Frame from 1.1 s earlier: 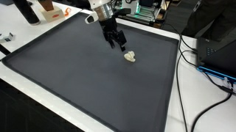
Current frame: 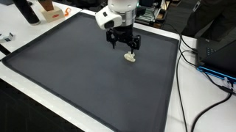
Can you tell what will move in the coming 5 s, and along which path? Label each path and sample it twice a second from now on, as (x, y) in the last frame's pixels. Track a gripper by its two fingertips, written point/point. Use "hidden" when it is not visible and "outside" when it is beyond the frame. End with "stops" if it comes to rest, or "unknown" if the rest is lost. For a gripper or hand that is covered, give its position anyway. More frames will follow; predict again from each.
gripper: (115, 48)/(131, 53) (121, 50)/(138, 55) (124, 51)/(138, 58) (128, 50)/(140, 58) (130, 50)/(142, 59) (131, 50)/(142, 59) (133, 48)/(143, 59) (134, 45)/(143, 58) (136, 43)/(145, 57) (139, 37)/(149, 52) (140, 34)/(153, 49)

